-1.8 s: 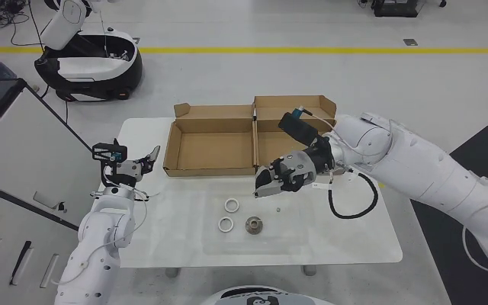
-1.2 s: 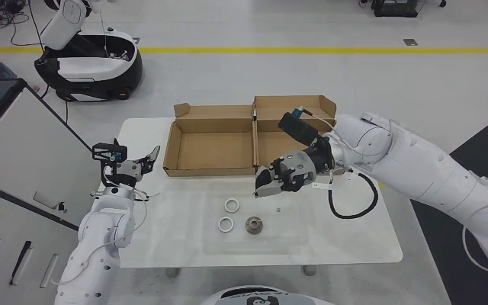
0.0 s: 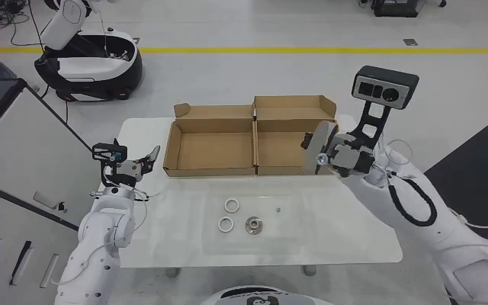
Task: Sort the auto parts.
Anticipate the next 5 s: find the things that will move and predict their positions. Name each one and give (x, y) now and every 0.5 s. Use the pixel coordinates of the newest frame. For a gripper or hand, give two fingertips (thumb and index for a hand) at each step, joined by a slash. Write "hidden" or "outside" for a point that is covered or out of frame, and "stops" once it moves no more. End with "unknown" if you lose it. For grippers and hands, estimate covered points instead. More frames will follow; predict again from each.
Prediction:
small silver bolt: (323, 159) (293, 160) (319, 152) (279, 163) (291, 151) (302, 140) (313, 128) hidden hidden hidden hidden
robot's right gripper: (317, 152)/(316, 151) (289, 154)/(288, 154) (314, 146)/(313, 146) (275, 158)/(274, 157) (316, 165)/(315, 165) (316, 165)/(315, 165) (310, 123)/(309, 123) (310, 109)/(310, 109) (294, 102)/(294, 101) (296, 122)/(296, 121) (294, 127)/(294, 127)

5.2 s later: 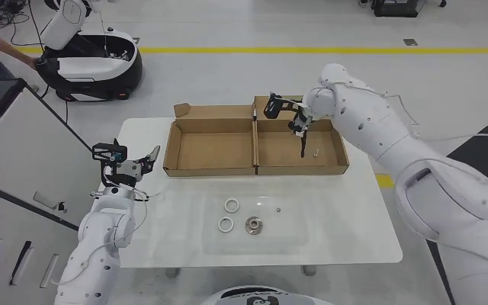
human hand: (40, 60)/(41, 69) (40, 60)/(41, 69) (40, 62)/(42, 71) (40, 64)/(42, 73) (40, 64)/(42, 73) (39, 66)/(39, 74) (36, 67)/(32, 75) outside outside outside outside
robot's right gripper: (295, 132)/(295, 132) (302, 141)/(302, 141) (302, 148)/(302, 148) (301, 153)/(301, 153) (300, 158)/(301, 156) (292, 155)/(300, 142) (279, 145)/(295, 115) (270, 144)/(285, 109) (278, 177)/(294, 135) (279, 188)/(294, 145) (278, 199)/(294, 156)

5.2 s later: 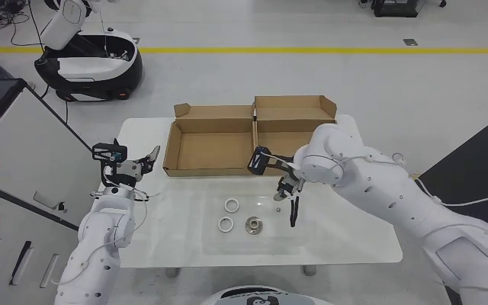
robot's right gripper: (276, 203)/(292, 162) (271, 217)/(287, 175) (277, 218)/(289, 193) (277, 217)/(286, 197) (274, 216)/(283, 198) (274, 215)/(282, 199) (275, 212)/(280, 202) (279, 206)/(279, 206) (275, 205)/(275, 205) (265, 202)/(265, 201) (260, 202)/(260, 202)

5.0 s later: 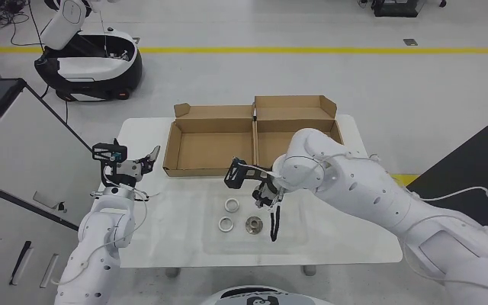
small silver bolt: hidden hidden (251, 201) (252, 186) (259, 171) (280, 166) (304, 163) (348, 169) (315, 168) (292, 168) (343, 159)
robot's right gripper: (260, 202)/(260, 202) (257, 201)/(258, 200) (253, 195)/(253, 195) (253, 181)/(253, 181) (260, 167)/(260, 166) (274, 160)/(274, 160) (300, 155)/(300, 155) (338, 159)/(337, 159) (309, 160)/(308, 160) (288, 161)/(287, 160) (334, 151)/(333, 151)

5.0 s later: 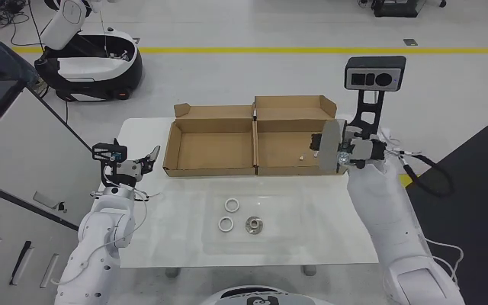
small silver bolt: (343, 159) (289, 158) (300, 156) (312, 154) (323, 152) (319, 131) (314, 111) (306, 101) (295, 106) (287, 110) hidden
robot's right gripper: (334, 151)/(333, 151) (284, 152)/(283, 152) (315, 146)/(314, 146) (315, 146)/(314, 146) (315, 146)/(314, 146) (316, 127)/(315, 127) (328, 101)/(328, 101) (302, 96)/(302, 96) (295, 95)/(295, 95) (286, 115)/(286, 115) (288, 129)/(289, 129)

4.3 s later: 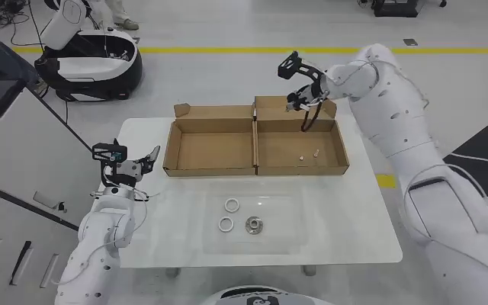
small silver bolt: (287, 110) hidden hidden hidden hidden hidden (287, 156) stops
robot's right gripper: (289, 106)/(289, 106) (285, 125)/(285, 125) (293, 136)/(294, 136) (291, 141)/(291, 141) (289, 147)/(289, 147) (288, 150)/(288, 150) (285, 155)/(290, 148) (270, 147)/(288, 128) (262, 129)/(283, 108) (258, 111)/(273, 93) (283, 121)/(286, 101)

